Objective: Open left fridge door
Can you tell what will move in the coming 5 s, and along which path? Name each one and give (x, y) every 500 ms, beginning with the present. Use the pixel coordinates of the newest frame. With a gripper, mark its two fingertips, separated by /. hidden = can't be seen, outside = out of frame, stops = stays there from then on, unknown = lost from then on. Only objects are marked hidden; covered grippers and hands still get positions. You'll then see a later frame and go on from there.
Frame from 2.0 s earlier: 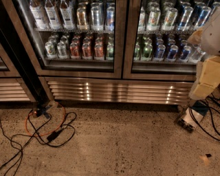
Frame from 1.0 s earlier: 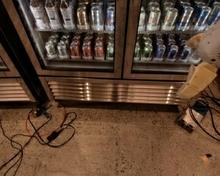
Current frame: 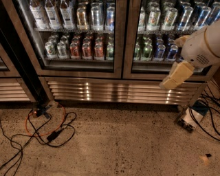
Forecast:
robot gripper with yellow fingers: (161, 86)/(175, 42) (154, 74)/(171, 34) (146, 62)/(166, 26) (143, 61)/(162, 25) (134, 56)/(151, 23) (132, 48)/(149, 15) (129, 45)/(146, 11) (125, 41)/(140, 7) (122, 36)/(137, 2) (123, 33)/(138, 0) (124, 33)/(141, 0)

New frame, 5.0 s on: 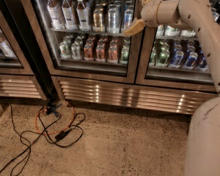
robot gripper with yellow fingers: (124, 33)/(141, 0) (125, 34)/(143, 0) (131, 32)/(155, 0) (134, 30)/(158, 0) (135, 30)/(159, 0) (129, 25)/(149, 0) (126, 23)/(146, 0) (125, 22)/(144, 0) (121, 19)/(139, 0) stops

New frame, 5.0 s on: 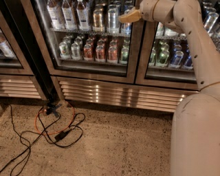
robot gripper with yellow fingers: (119, 19)/(138, 0) (119, 19)/(138, 0) (120, 17)/(140, 0) (122, 10)/(141, 0) (119, 3)/(134, 0) (122, 0)/(132, 0) outside outside outside outside outside

